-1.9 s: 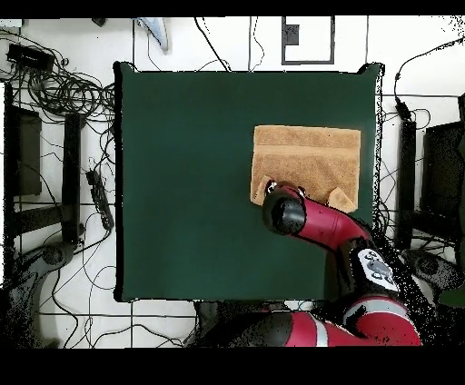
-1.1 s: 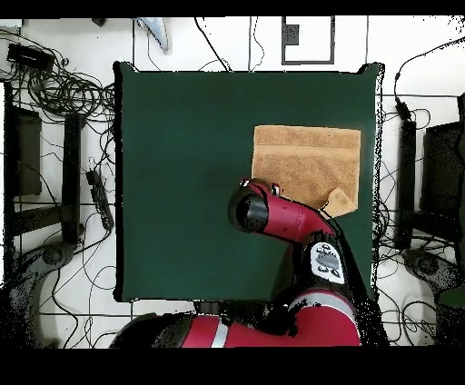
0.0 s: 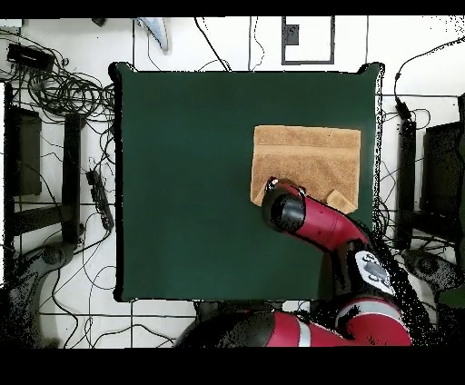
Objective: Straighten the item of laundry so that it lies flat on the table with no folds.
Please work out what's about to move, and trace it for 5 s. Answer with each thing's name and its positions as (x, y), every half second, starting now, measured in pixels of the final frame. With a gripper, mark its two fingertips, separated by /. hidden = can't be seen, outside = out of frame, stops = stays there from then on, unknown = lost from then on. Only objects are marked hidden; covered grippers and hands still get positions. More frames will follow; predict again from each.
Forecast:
tan towel: (305, 169) (305, 171) (305, 172) (305, 172) (304, 173) (303, 178) stops
gripper: (282, 180)/(295, 185) (280, 189)/(293, 194) (274, 194)/(287, 199) (263, 195)/(276, 200) (257, 202)/(270, 207) (256, 219)/(268, 225) (261, 235)/(273, 241) (261, 233)/(273, 239) (261, 234)/(273, 239) (260, 230)/(273, 234) (263, 219)/(277, 223)

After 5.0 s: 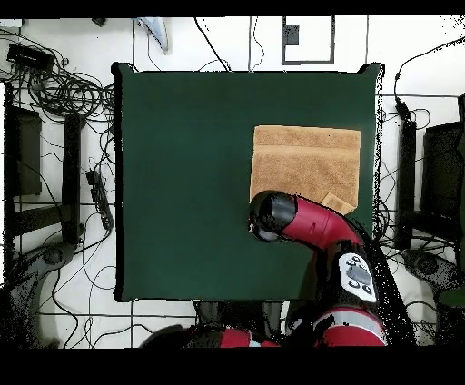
gripper: (263, 219)/(277, 223) (271, 206)/(286, 210) (274, 200)/(289, 205) (285, 189)/(299, 193) (299, 179)/(312, 183) (299, 177)/(312, 182) (299, 177)/(312, 182) (303, 177)/(316, 181) (317, 174)/(330, 178) (322, 179)/(335, 184) (314, 185)/(327, 189)

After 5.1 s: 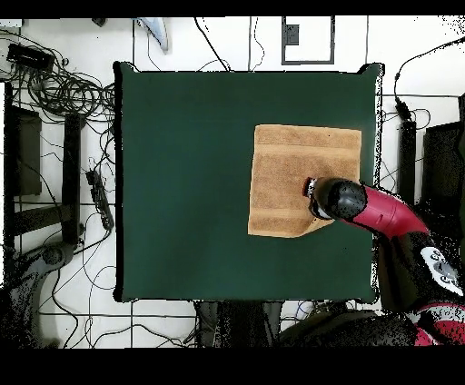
gripper: (311, 185)/(324, 189) (310, 185)/(322, 189) (310, 185)/(322, 189) (311, 185)/(324, 189) (316, 191)/(329, 195) (325, 196)/(338, 200) (325, 196)/(338, 199) (328, 196)/(337, 198) (334, 197)/(335, 197) (334, 197)/(335, 197) (328, 195)/(341, 198)

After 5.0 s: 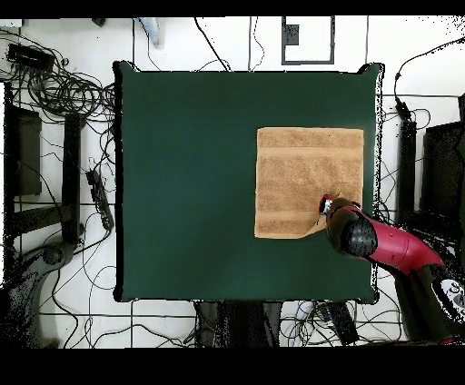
tan towel: (307, 181) (307, 181) (307, 180) (307, 180) (307, 179) (307, 178) (307, 178) (307, 178) (307, 178) (302, 175) (298, 172)
gripper: (328, 195)/(341, 198) (328, 195)/(341, 198) (314, 192)/(328, 194) (288, 184)/(302, 187) (280, 166)/(294, 169) (276, 154)/(289, 157) (276, 153)/(289, 156) (276, 153)/(289, 156) (275, 153)/(288, 157) (271, 148)/(282, 154) (269, 143)/(279, 151)

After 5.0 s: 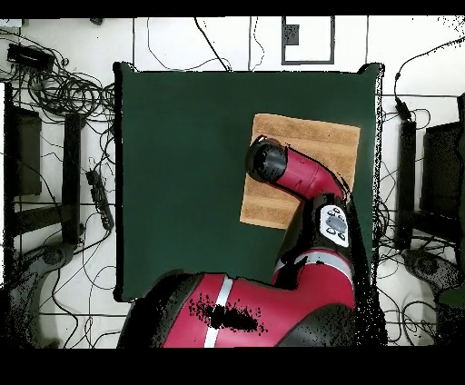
tan towel: (299, 172) (293, 169) (280, 165) (266, 162) (262, 161) (277, 164) (311, 172) (321, 174) (317, 165) (309, 153) (302, 148)
gripper: (269, 143)/(279, 151) (263, 140)/(273, 148) (241, 137)/(250, 146) (213, 136)/(222, 146) (215, 135)/(223, 146) (254, 131)/(261, 142) (313, 139)/(319, 151) (323, 138)/(329, 150) (307, 121)/(314, 132) (284, 108)/(291, 119) (272, 105)/(278, 117)

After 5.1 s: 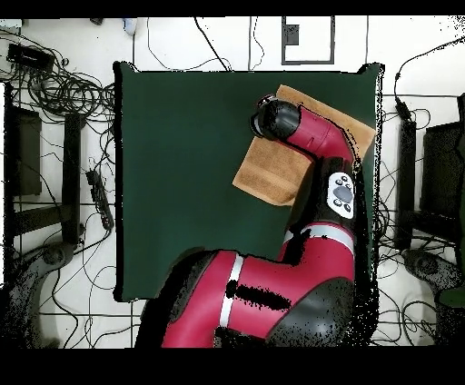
gripper: (272, 106)/(278, 117) (287, 111)/(294, 123) (341, 122)/(347, 136) (384, 129)/(390, 144) (387, 138)/(392, 153) (370, 147)/(376, 161) (365, 152)/(371, 165) (352, 150)/(358, 163) (324, 153)/(331, 164) (317, 160)/(324, 171) (329, 171)/(335, 183)

